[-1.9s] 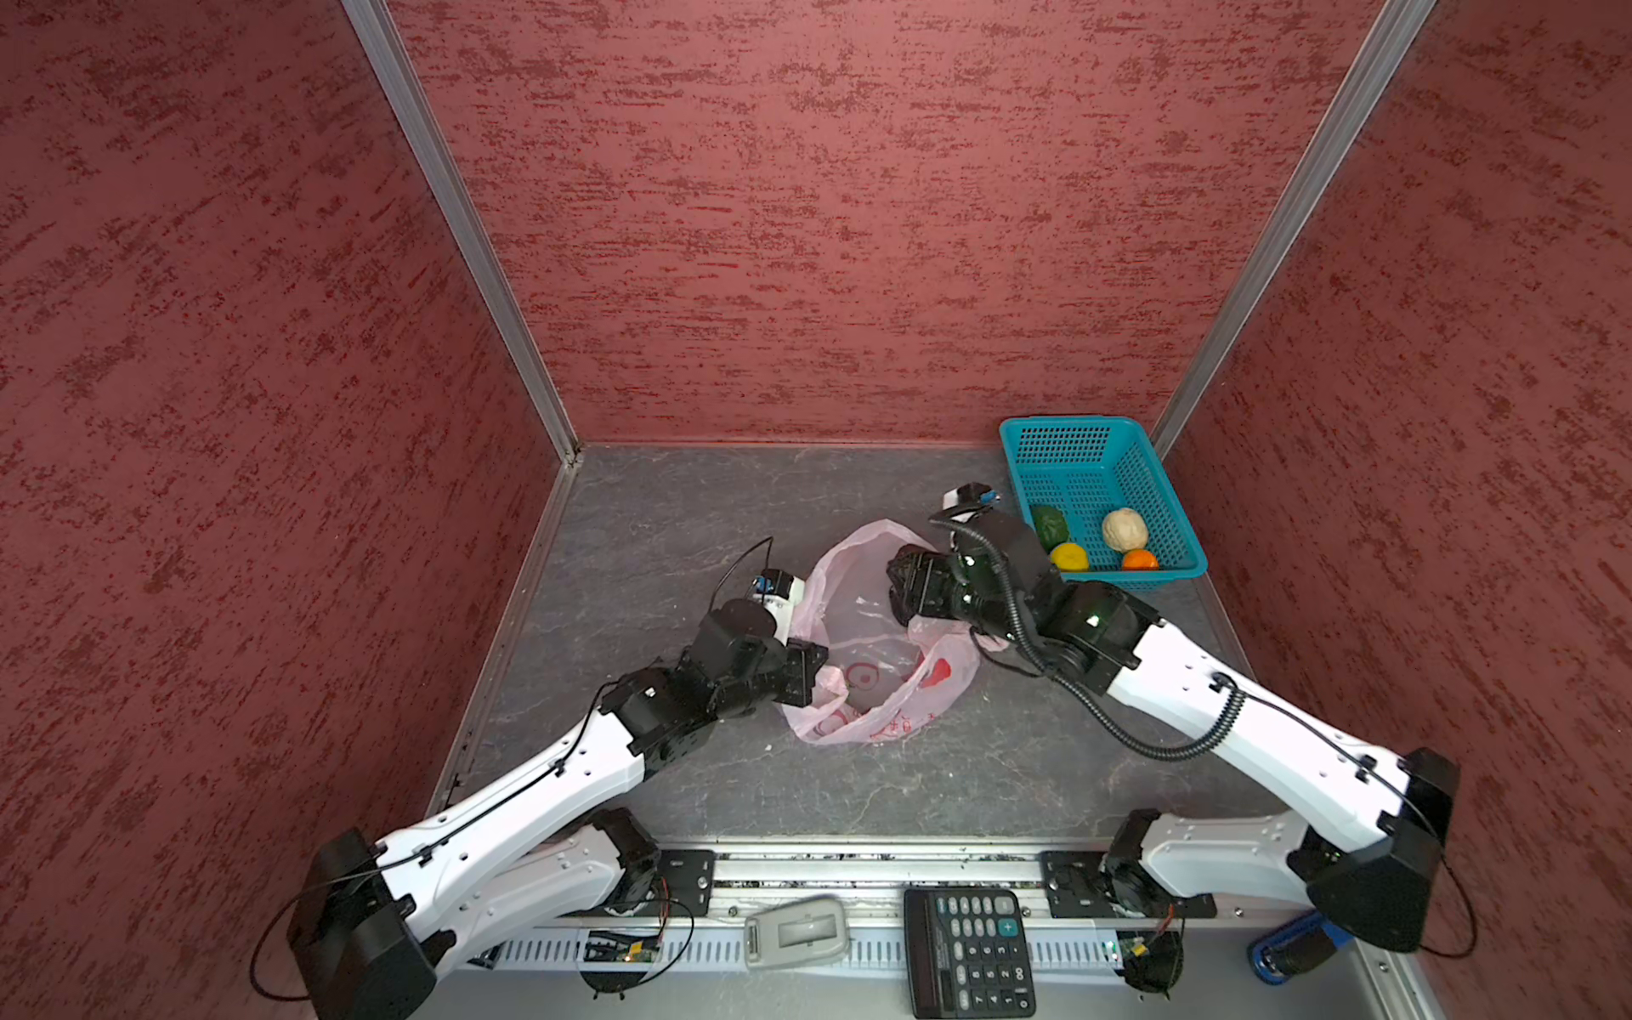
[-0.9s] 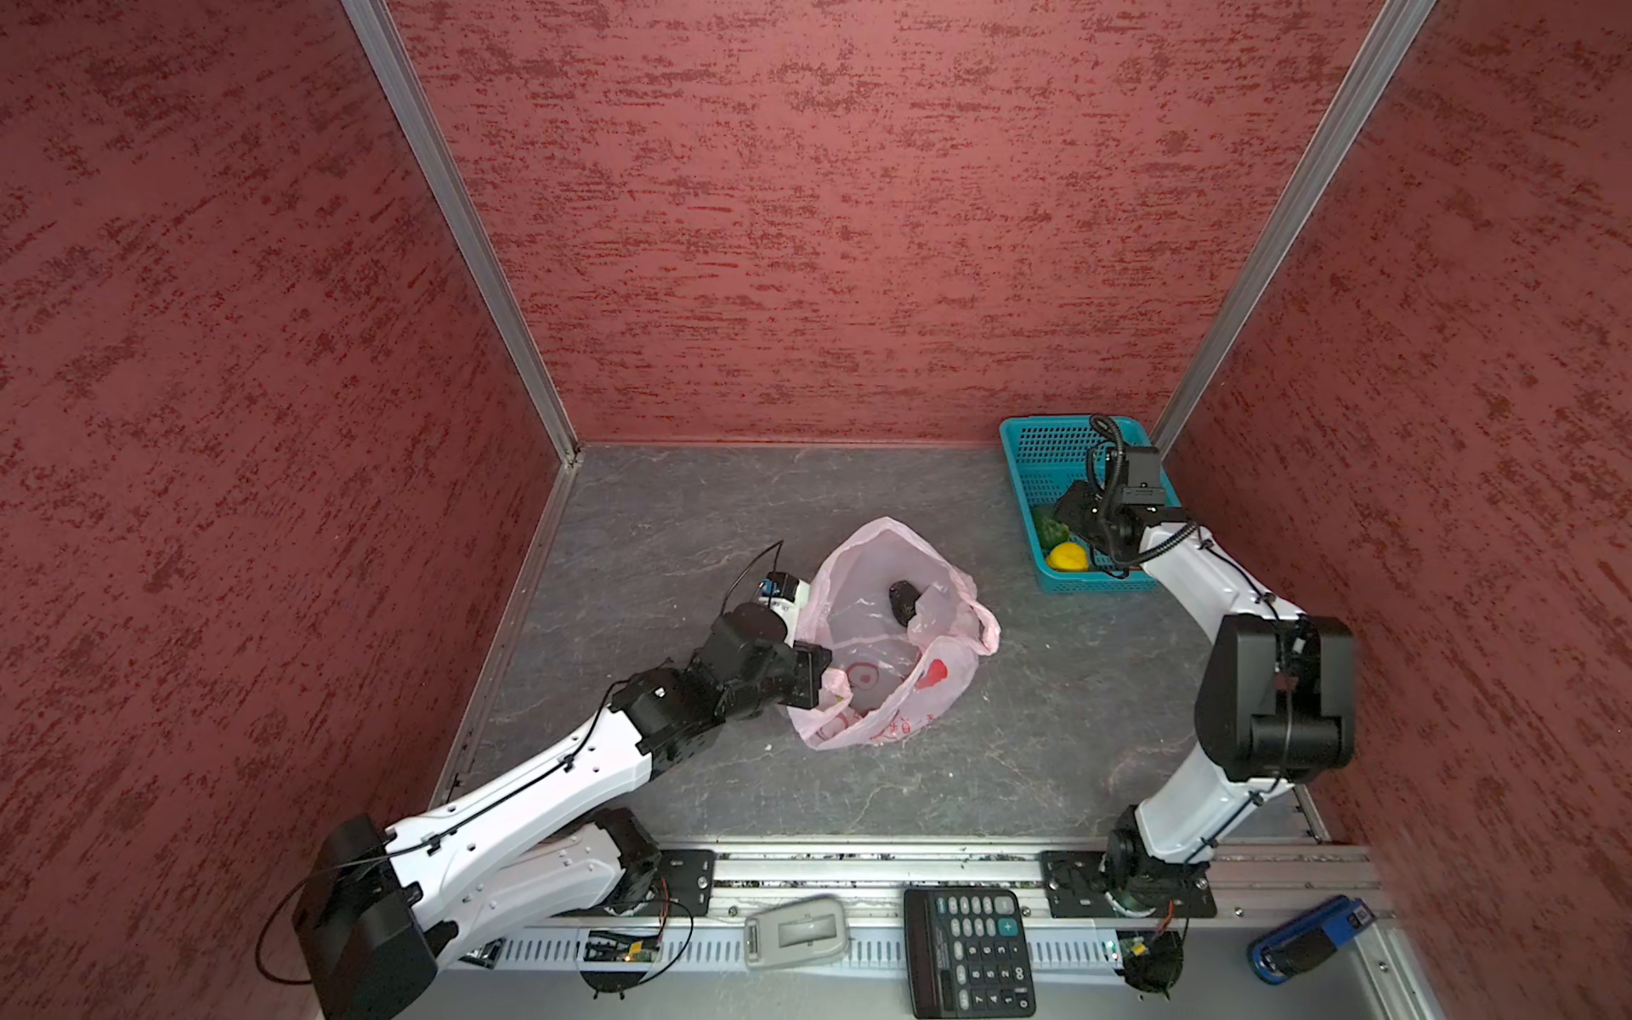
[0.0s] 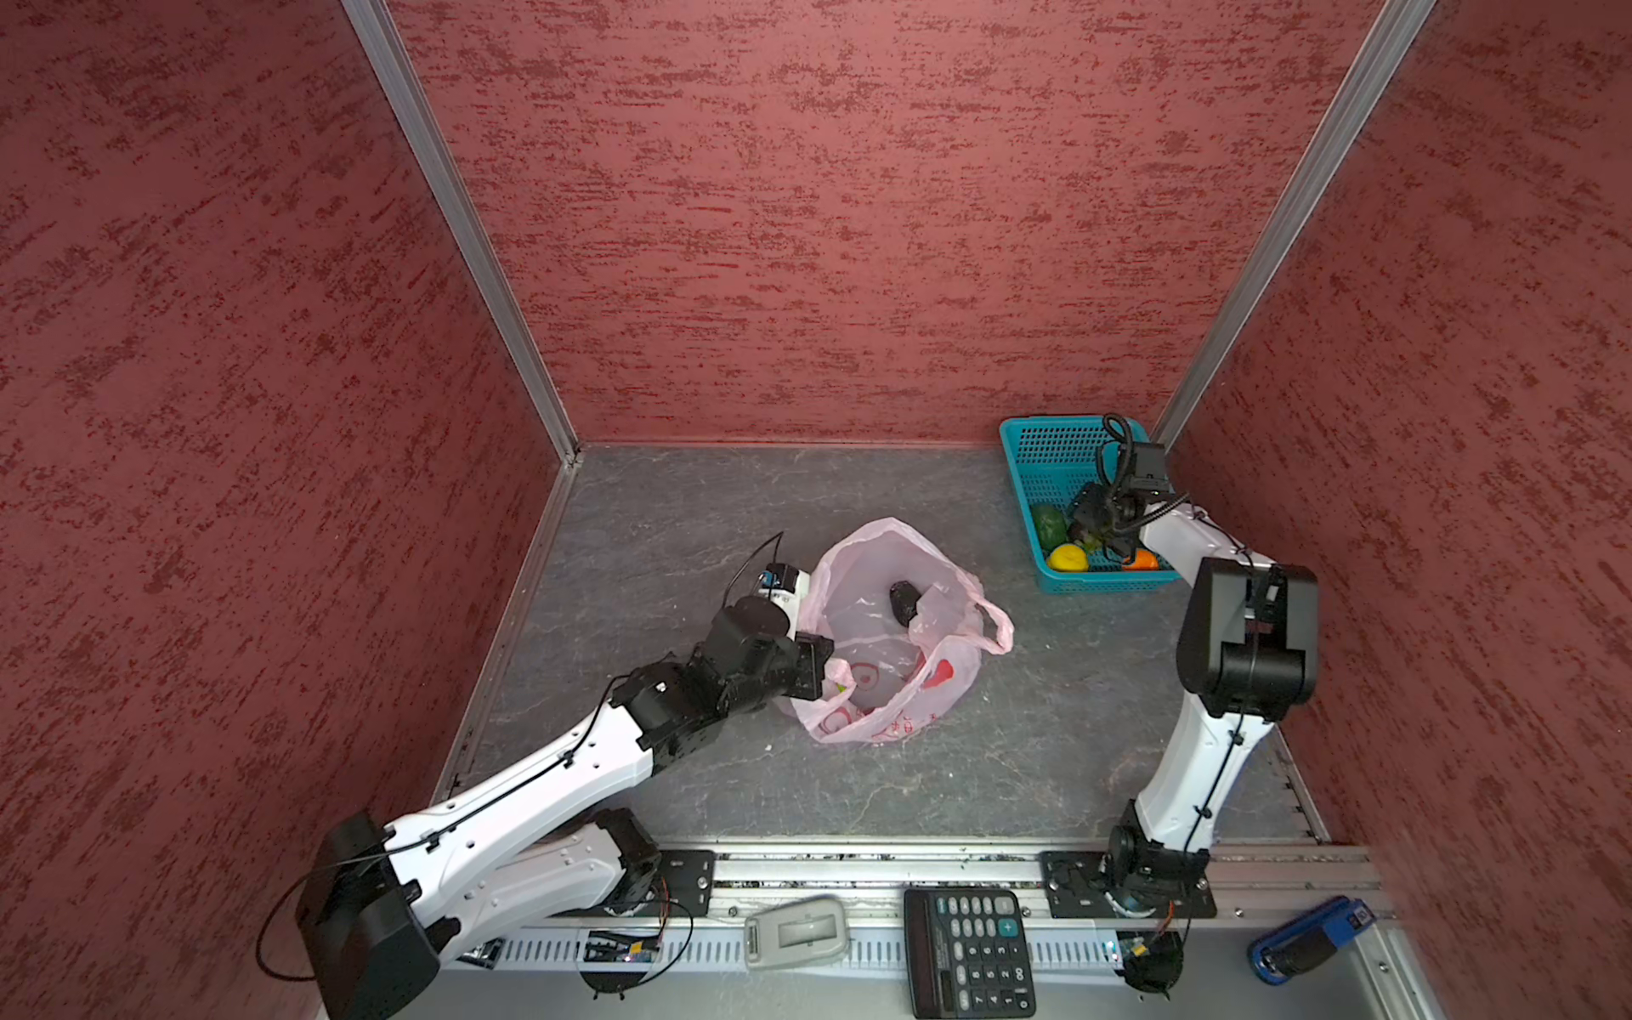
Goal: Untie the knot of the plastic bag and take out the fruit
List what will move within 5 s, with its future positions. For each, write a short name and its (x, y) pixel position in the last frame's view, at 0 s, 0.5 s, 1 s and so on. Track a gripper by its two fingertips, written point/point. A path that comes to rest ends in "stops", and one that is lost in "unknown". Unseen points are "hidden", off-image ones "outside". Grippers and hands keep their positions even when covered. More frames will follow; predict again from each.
left gripper: (831, 658)/(829, 668) (831, 658)/(827, 668) (831, 658)/(826, 668) (831, 660)/(826, 670) (831, 662)/(826, 672) (837, 669)/(832, 679) (848, 679)/(843, 690) stops
right gripper: (1081, 502)/(1074, 533) (1033, 505)/(1030, 535) (984, 507)/(987, 538) (929, 559)/(936, 599) (887, 610)/(892, 654) (859, 636)/(869, 680) (858, 619)/(868, 659) (862, 600)/(868, 636) stops

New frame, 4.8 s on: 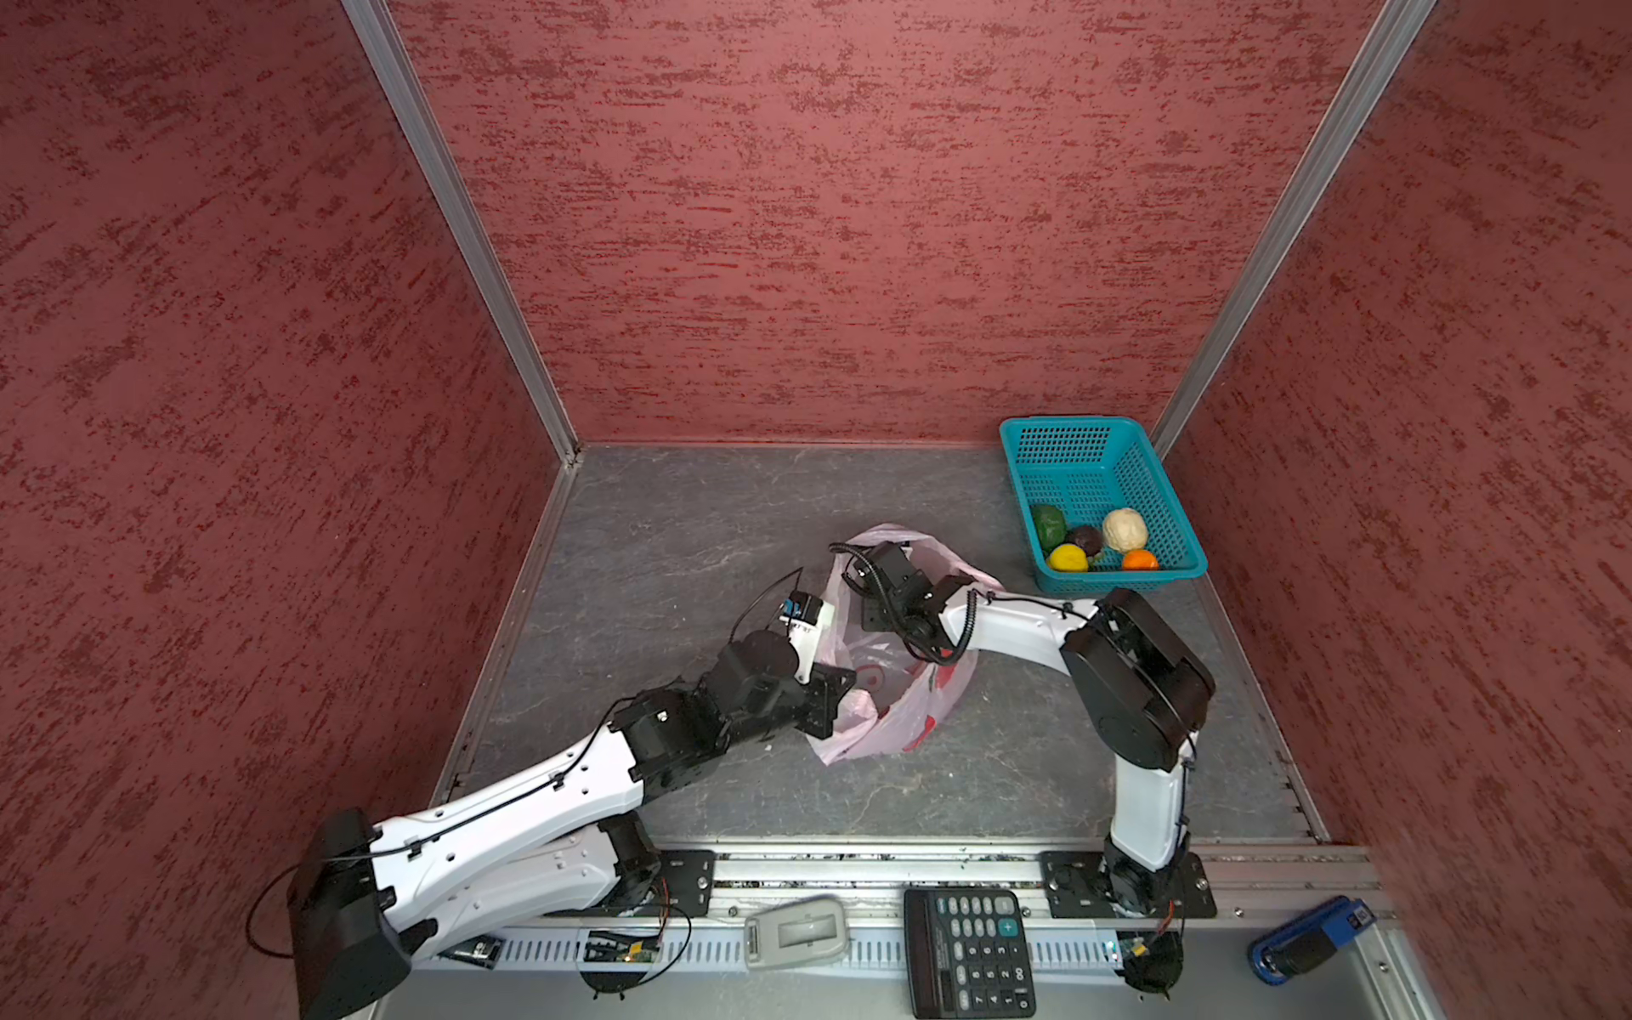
black wrinkled fruit: hidden hidden hidden hidden hidden hidden (855, 625) (869, 618) (900, 550) (1017, 496) (1068, 481)
right gripper: (859, 594)/(864, 630) (863, 593)/(870, 630) (862, 589)/(866, 626) (859, 584)/(856, 617) (863, 583)/(857, 614) (856, 596)/(850, 630) (845, 612)/(840, 650) (856, 605)/(848, 641) (883, 539)/(875, 575) (1004, 484)/(997, 516) (1061, 468)/(1053, 496)

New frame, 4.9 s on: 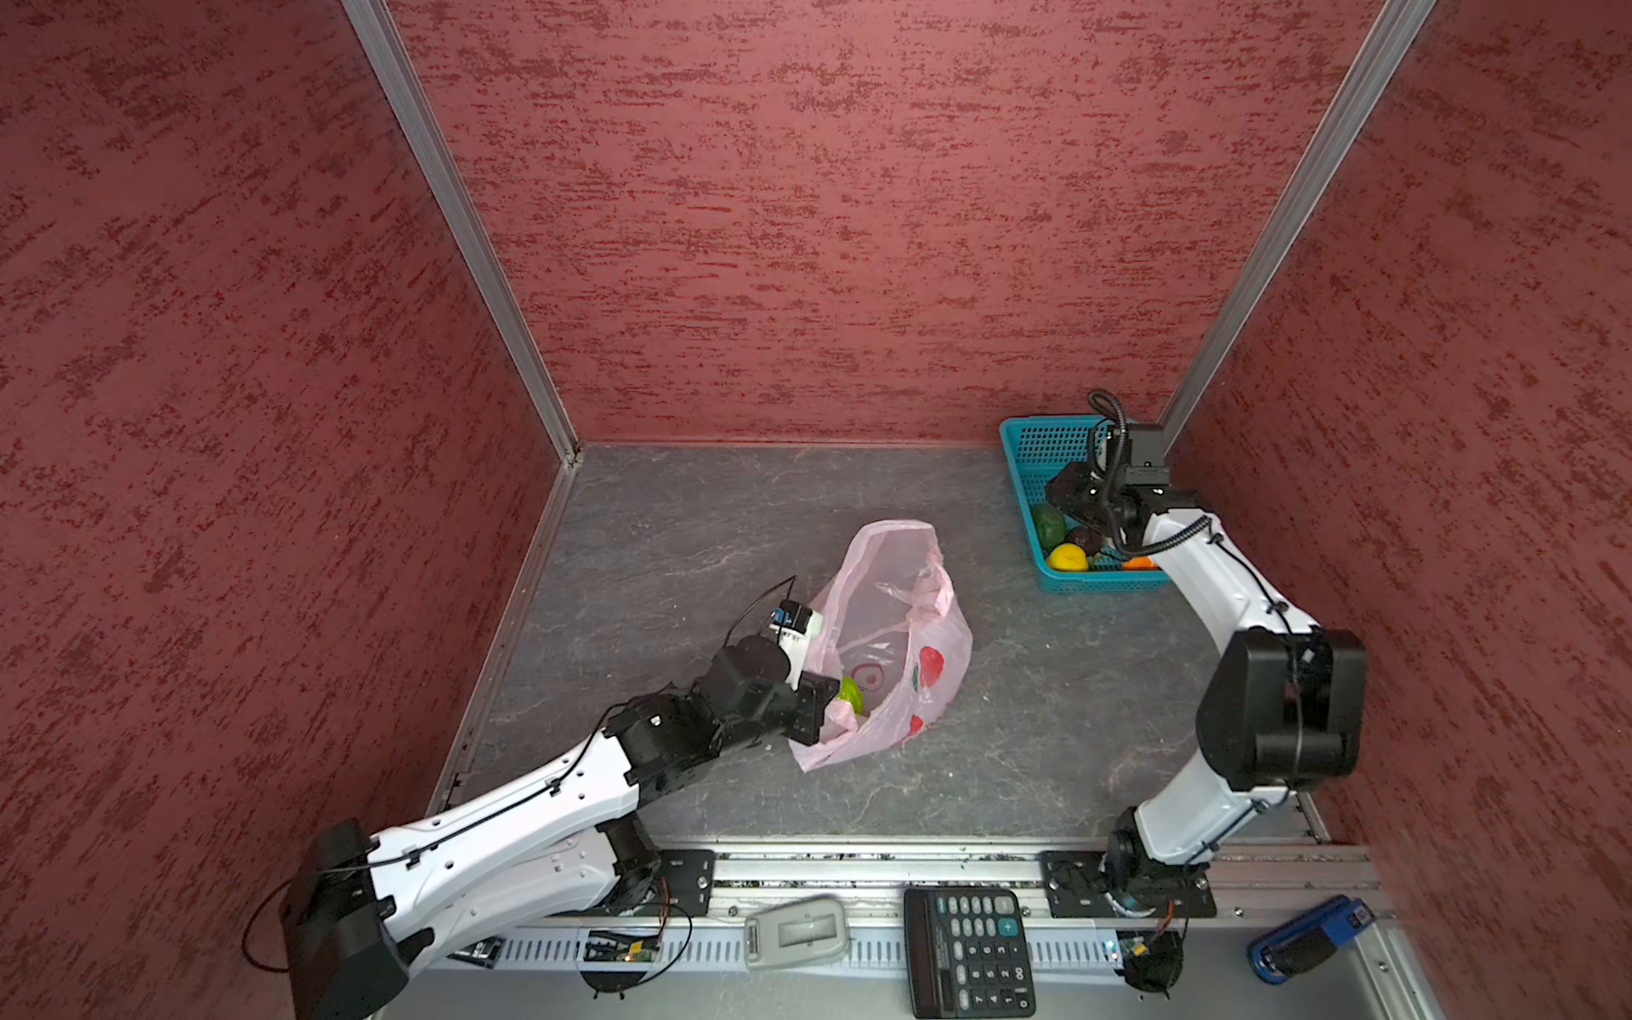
pink plastic bag: (882, 645) (882, 645) (882, 653) (878, 653) (877, 653) (876, 656) (875, 660) (877, 655) (881, 685) (884, 708) (883, 706)
left gripper: (836, 691)/(831, 701) (836, 694)/(831, 704) (826, 696)/(821, 706) (819, 694)/(813, 704) (816, 694)/(811, 704) (816, 691)/(811, 701) (816, 688)/(811, 698) (811, 681)/(806, 691) (800, 702)/(796, 712) stops
right gripper: (1058, 472)/(1051, 500) (1071, 454)/(1063, 482) (1053, 467)/(1048, 497) (1030, 455)/(1023, 484) (976, 487)/(976, 517) (914, 555)/(914, 587) (859, 625)/(858, 659) (852, 663)/(870, 709) (864, 707)/(884, 753) (868, 736)/(887, 781) (837, 710)/(849, 751)

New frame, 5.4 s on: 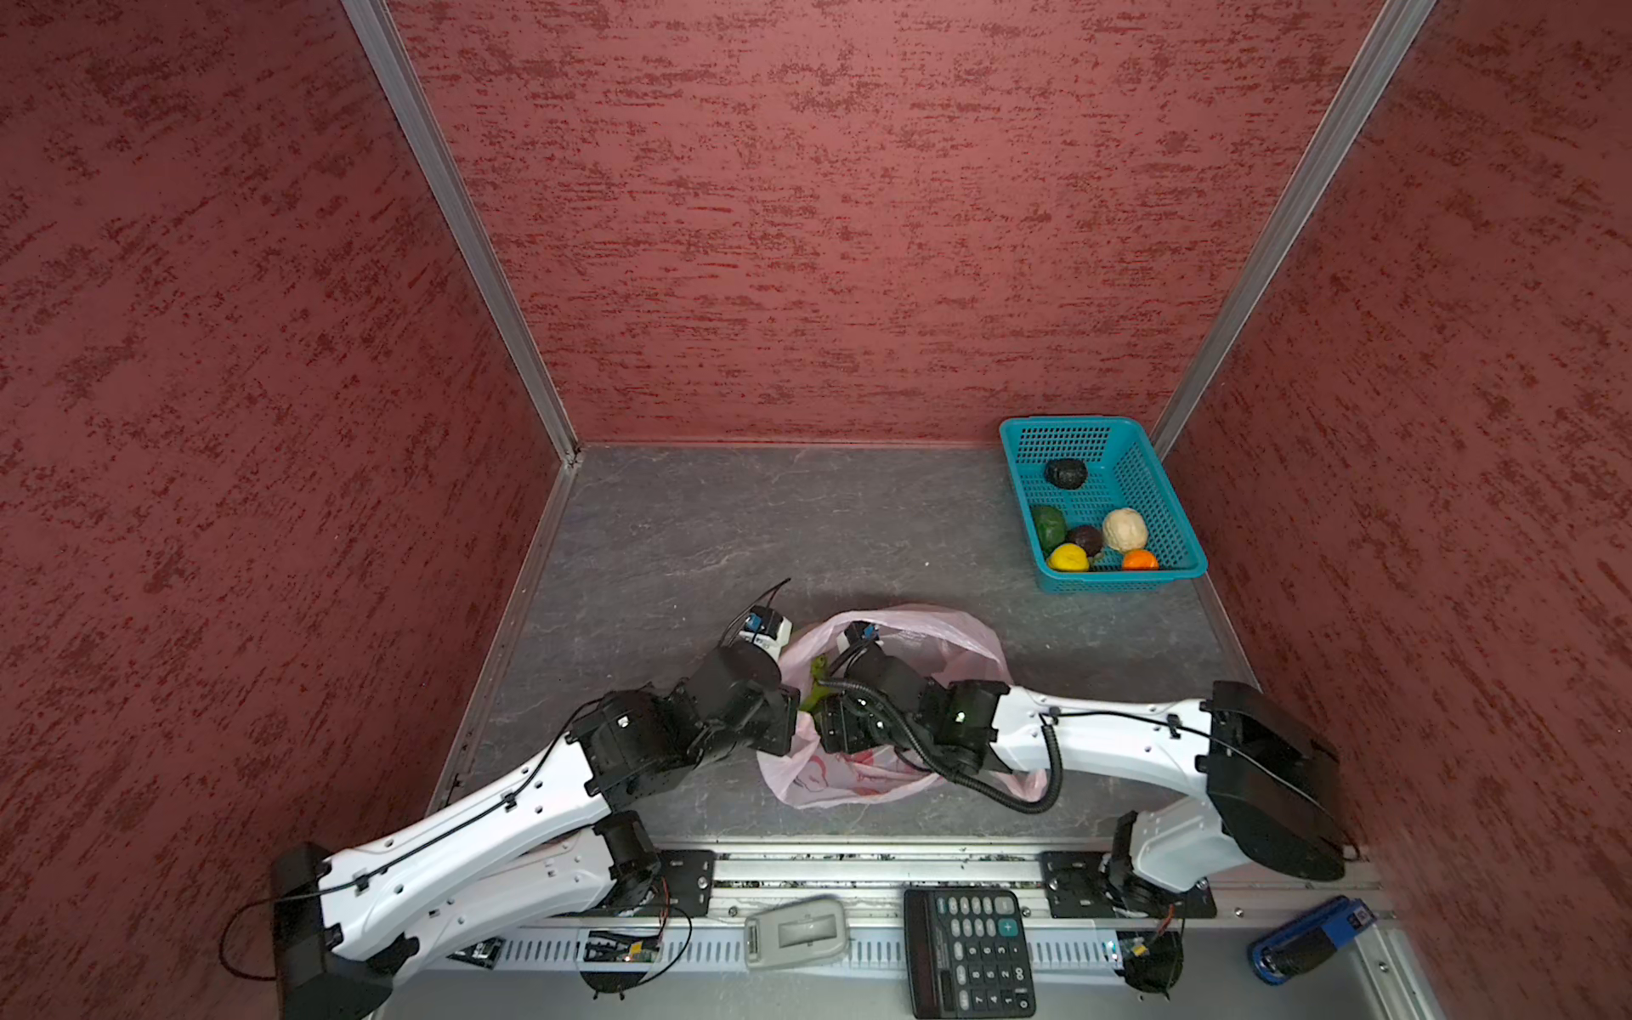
pink plastic bag: (885, 706) (889, 706) (892, 702) (890, 693) (891, 684) (901, 678) (915, 678) stops
bumpy green fruit: (821, 699) hidden hidden (859, 688) (863, 679) (886, 644) (966, 548) (1059, 510) (1081, 495) stops
left gripper: (798, 709)/(796, 719) (798, 711)/(796, 721) (798, 711)/(796, 722) (810, 703)/(808, 713) (820, 693)/(817, 703) (825, 688)/(822, 698) (834, 686)/(829, 696) (845, 688)/(840, 698) (844, 696)/(839, 706) stops
right gripper: (819, 704)/(826, 745) (810, 695)/(822, 738) (819, 683)/(827, 723) (842, 677)/(843, 717) (854, 670)/(853, 710) (868, 639)/(872, 677) (949, 543)/(949, 579) (1048, 496)/(1041, 527) (1068, 474)/(1061, 500) stops

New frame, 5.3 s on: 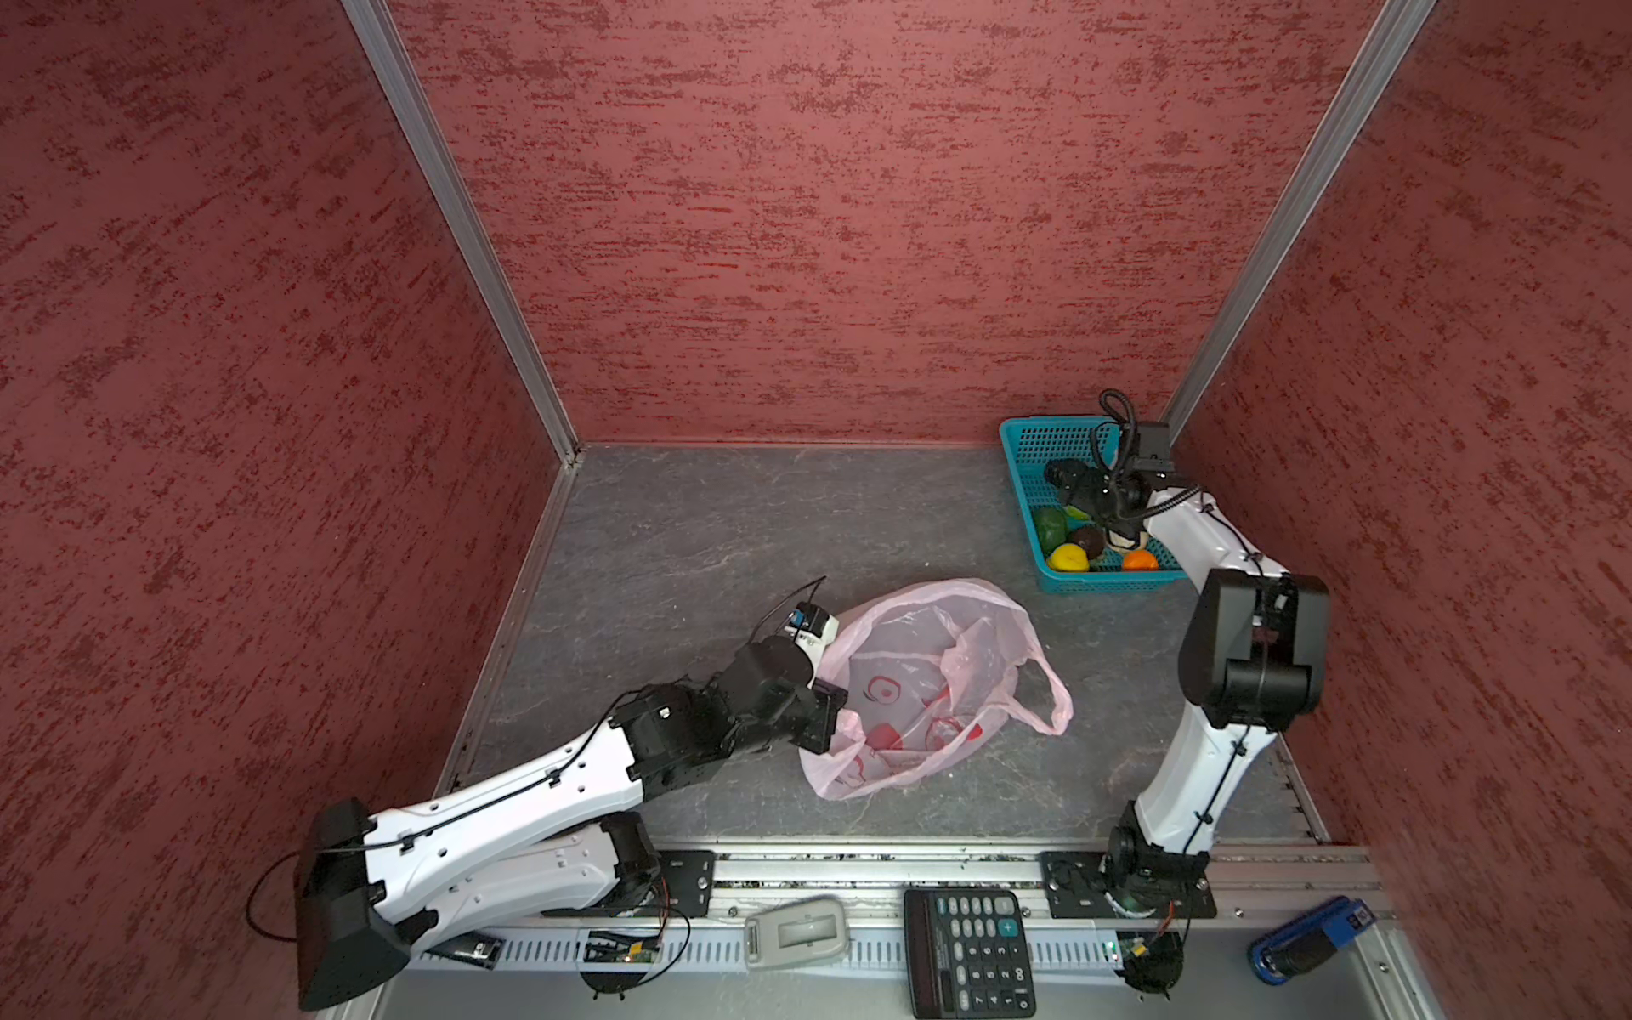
pink plastic bag: (926, 686) (931, 685) (935, 683) (938, 694) (944, 717) (933, 719) (925, 715) (916, 714) (907, 704) (898, 701) (889, 706)
left gripper: (844, 704)/(839, 714) (854, 700)/(849, 710) (864, 694)/(859, 705) (878, 701)/(873, 711) (876, 724)/(871, 735) (857, 729)/(851, 739) (848, 734)/(843, 744) (841, 739)/(836, 750) (840, 735)/(835, 745) (832, 736)/(826, 746) (816, 744)/(810, 754)
right gripper: (1071, 477)/(1063, 505) (1000, 519)/(1010, 551) (927, 604)/(949, 641) (910, 679)/(920, 719) (897, 690)/(903, 729) (871, 682)/(874, 721) (866, 672)/(865, 709) (864, 666)/(861, 702) (855, 662)/(852, 698) (846, 660)/(844, 695) (840, 658)/(837, 691)

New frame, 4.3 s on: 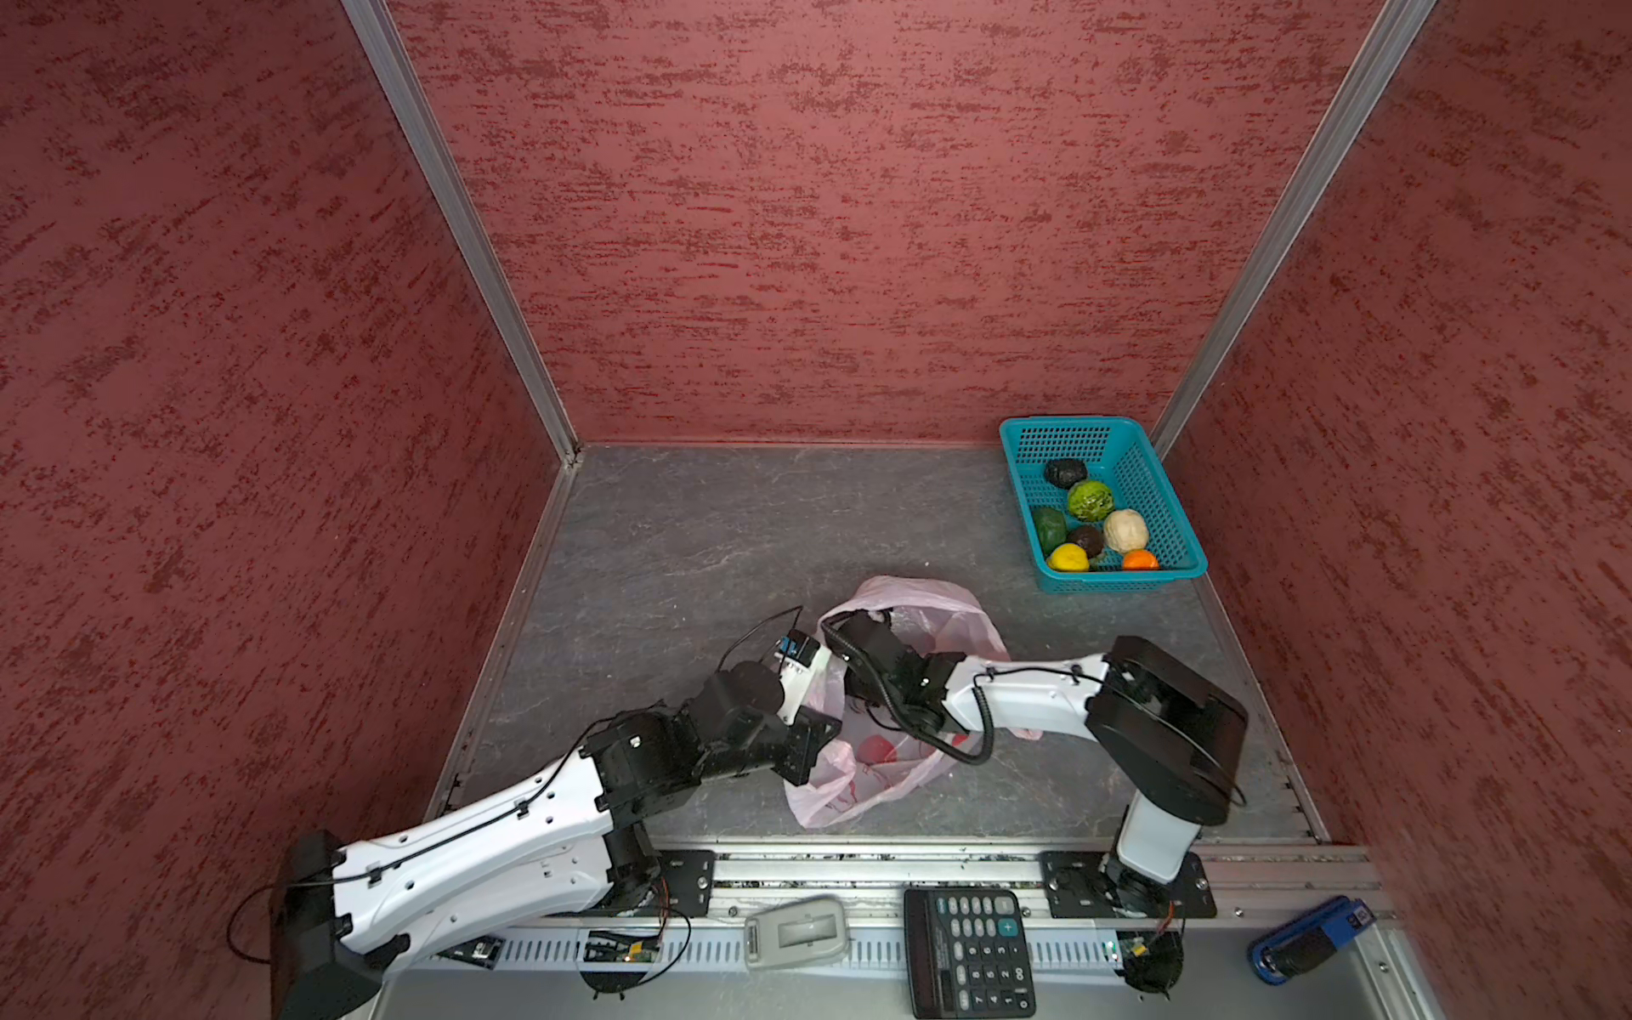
pink plastic bag: (903, 699) (893, 703) (884, 705) (874, 702) (874, 694) (877, 684) (880, 676) (880, 673) (882, 668) stops
smooth green fruit: hidden hidden (839, 694) hidden hidden hidden (851, 686) (847, 647) (895, 559) (1019, 494) (1066, 472)
left gripper: (839, 732)/(834, 742) (823, 740)/(818, 750) (813, 743)/(808, 754) (811, 740)/(806, 750) (811, 728)/(806, 738) (811, 713)/(806, 723) (811, 698)/(806, 708) (813, 691)/(808, 701) stops
right gripper: (849, 660)/(847, 696) (843, 659)/(840, 693) (837, 658)/(834, 692) (832, 658)/(830, 693) (836, 662)/(833, 699) (841, 666)/(839, 705) (846, 669)/(843, 709) (835, 637)/(837, 670) (885, 546)/(890, 579) (1011, 477)/(1016, 510) (1058, 456)/(1063, 487)

